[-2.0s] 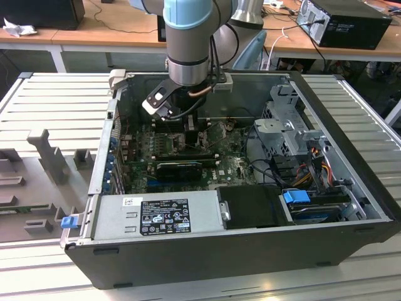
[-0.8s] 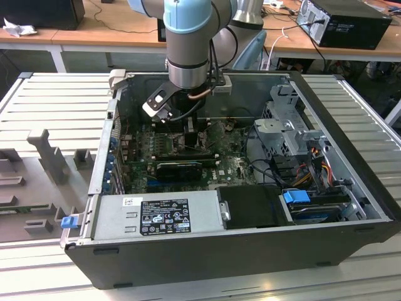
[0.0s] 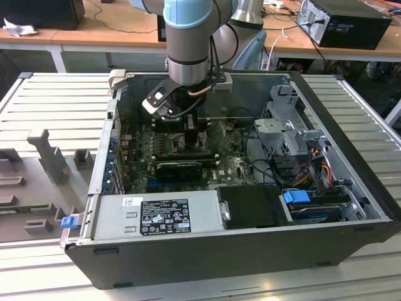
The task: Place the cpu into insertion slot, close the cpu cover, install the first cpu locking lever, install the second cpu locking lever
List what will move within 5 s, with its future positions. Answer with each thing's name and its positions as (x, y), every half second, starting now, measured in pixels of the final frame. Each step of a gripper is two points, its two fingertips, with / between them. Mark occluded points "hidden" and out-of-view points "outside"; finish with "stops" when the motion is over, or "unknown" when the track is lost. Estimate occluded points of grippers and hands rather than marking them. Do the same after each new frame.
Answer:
gripper: (190, 149)/(188, 134) (189, 144)/(189, 136) (189, 138)/(189, 138) (189, 137)/(189, 137) (191, 136)/(191, 136) (194, 136)/(194, 135) (194, 134)/(194, 133) (194, 130)/(194, 130) (196, 130)/(196, 130) (198, 130)/(198, 130) (198, 127)/(198, 127)

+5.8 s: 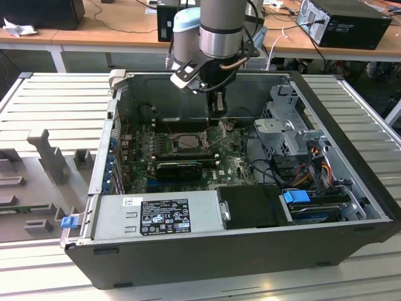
gripper: (215, 126)/(215, 126) (224, 128)/(224, 127) (231, 128)/(231, 128) (232, 129)/(232, 129) (229, 131)/(229, 131) (227, 131)/(227, 131) (226, 131)/(226, 131) (224, 131)/(224, 131) (222, 131)/(222, 131) (221, 131)/(221, 131) (218, 131)/(218, 131)

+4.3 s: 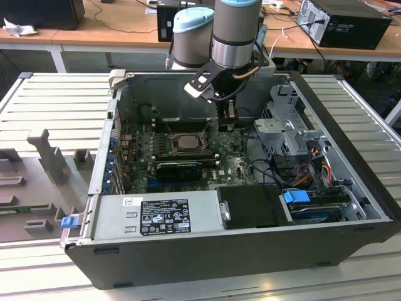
metal CPU cover frame: (211, 132) (209, 131) (207, 131) (204, 130) (199, 133) (191, 140) stops
gripper: (221, 131)/(221, 131) (220, 131)/(220, 131) (216, 132)/(216, 131) (211, 132)/(211, 131) (206, 132)/(206, 132) (204, 134)/(204, 134) (198, 136)/(198, 136) (193, 136)/(193, 136) (191, 136)/(191, 136) stops

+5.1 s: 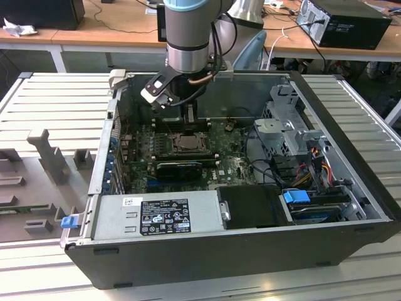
gripper: (188, 135)/(188, 135) (188, 133)/(188, 133) (188, 132)/(188, 132) (189, 130)/(189, 130) (189, 129)/(189, 128) (189, 126)/(189, 126) (189, 122)/(189, 122) (189, 117)/(189, 117) (190, 112)/(189, 112) stops

